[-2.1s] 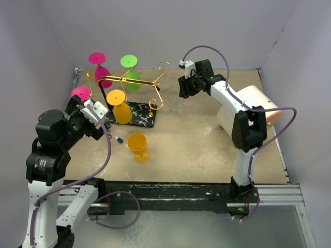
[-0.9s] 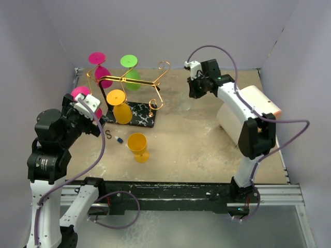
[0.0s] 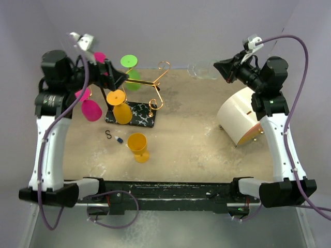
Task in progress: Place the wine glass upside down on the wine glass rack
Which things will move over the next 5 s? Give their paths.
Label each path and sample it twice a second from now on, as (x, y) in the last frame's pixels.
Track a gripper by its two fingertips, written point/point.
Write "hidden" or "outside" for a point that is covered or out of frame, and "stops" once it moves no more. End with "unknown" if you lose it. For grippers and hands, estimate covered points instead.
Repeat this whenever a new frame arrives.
clear wine glass: (204, 70) (196, 79) (194, 80) (194, 81) (193, 82) (194, 82) (194, 83) (182, 79) (168, 72) (152, 65) (137, 56)
robot's left gripper: (112, 67)/(128, 75) (156, 73)/(168, 80) (176, 80)/(182, 83) (180, 80)/(184, 82) (180, 84)/(183, 85) (181, 83)/(184, 84) (183, 84)/(183, 84) (172, 81)/(172, 81) (146, 67)/(146, 67) (122, 49)/(122, 49) (127, 44)/(127, 44)
robot's right gripper: (215, 63)/(215, 63) (206, 72)/(207, 71) (205, 73)/(206, 72) (205, 74)/(205, 74) (205, 74)/(205, 74) (205, 74)/(205, 73) (204, 76)/(204, 75) (200, 79)/(206, 72) (201, 80)/(209, 70) stops

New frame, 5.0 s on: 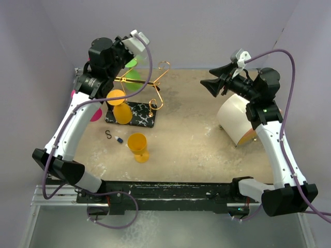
clear wine glass: (138, 57) (139, 53) (143, 58) (146, 64) hidden hidden hidden hidden hidden (165, 68) (165, 67)
robot's left gripper: (125, 44)/(125, 44) (135, 45)/(135, 45) (139, 51)/(139, 51) (143, 59)/(143, 59) (147, 63)/(147, 63) (151, 69)/(151, 69) (155, 69)/(155, 69) (160, 68)/(160, 68) (164, 67)/(164, 68) (164, 62)/(164, 62) (164, 62)/(164, 62)

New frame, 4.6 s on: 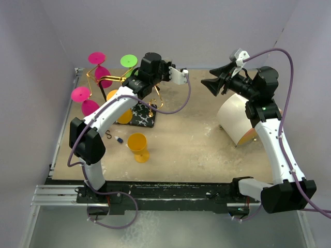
robot's left gripper: (164, 62)/(164, 62) (164, 62)/(164, 62) (162, 62)/(162, 62) (161, 61)/(161, 61) (159, 63)/(159, 63) (158, 65)/(158, 65) (158, 67)/(159, 68) (157, 67)/(157, 69) (154, 64)/(154, 67) (150, 62)/(151, 65) (137, 65)/(142, 75)

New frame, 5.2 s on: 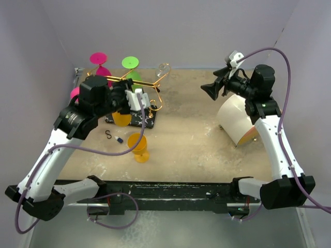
orange wine glass: (139, 147) (139, 147) (139, 147) (139, 147) (139, 153) (153, 132) (170, 104) (174, 76) (167, 62) (165, 61) (165, 60)
robot's left gripper: (133, 84)/(138, 100) (138, 127)/(137, 147) (139, 144)/(137, 158) (139, 151)/(138, 155) (137, 157)/(137, 157) (144, 151)/(144, 151) (163, 120)/(163, 120) (170, 78)/(170, 78) (165, 68)/(165, 68) stops
robot's right gripper: (201, 86)/(213, 73) (203, 106)/(216, 91) (204, 107)/(217, 92) (204, 108)/(216, 93) (208, 103)/(222, 88) (212, 103)/(227, 87) (211, 96)/(226, 80) (213, 73)/(229, 62) (201, 70)/(213, 62) (186, 71)/(193, 67) (185, 67)/(189, 65)

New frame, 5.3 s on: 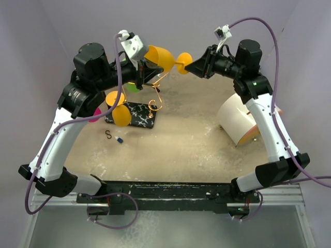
orange wine glass: (165, 60) (169, 60) (175, 59) (175, 72) (162, 98) (140, 122) (138, 120) (140, 113) (143, 109) (144, 108) (147, 108)
robot's left gripper: (164, 68)/(164, 68) (164, 72)/(167, 78) (148, 73)/(159, 96) (104, 68)/(125, 86) (78, 67)/(104, 78) (67, 72)/(94, 81) (59, 76)/(88, 83) (62, 79)/(90, 87) (68, 82)/(95, 90) stops
robot's right gripper: (185, 67)/(187, 66) (190, 64)/(190, 63) (200, 59)/(201, 59) (209, 60)/(209, 59) (184, 80)/(184, 80) (153, 101)/(153, 100) (146, 103)/(146, 102) (150, 96)/(150, 95) (150, 95)/(150, 95) (152, 94)/(152, 94) (153, 95)/(153, 95)

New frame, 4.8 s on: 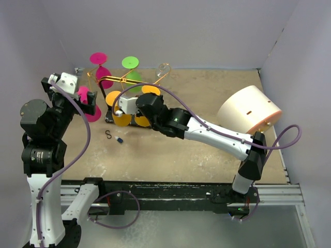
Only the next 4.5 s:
orange wine glass: (145, 108) (148, 109) (150, 108) (153, 108) (155, 111) (157, 113) (156, 117) (155, 118) (154, 121) (152, 121)
robot's right gripper: (152, 94)/(152, 94) (154, 96)/(154, 95) (156, 94)/(156, 94) (159, 94)/(159, 94) (161, 98)/(161, 98) (162, 98)/(162, 98) (160, 102)/(160, 102) (159, 103)/(159, 103) (159, 105)/(159, 104) (156, 106)/(156, 105)

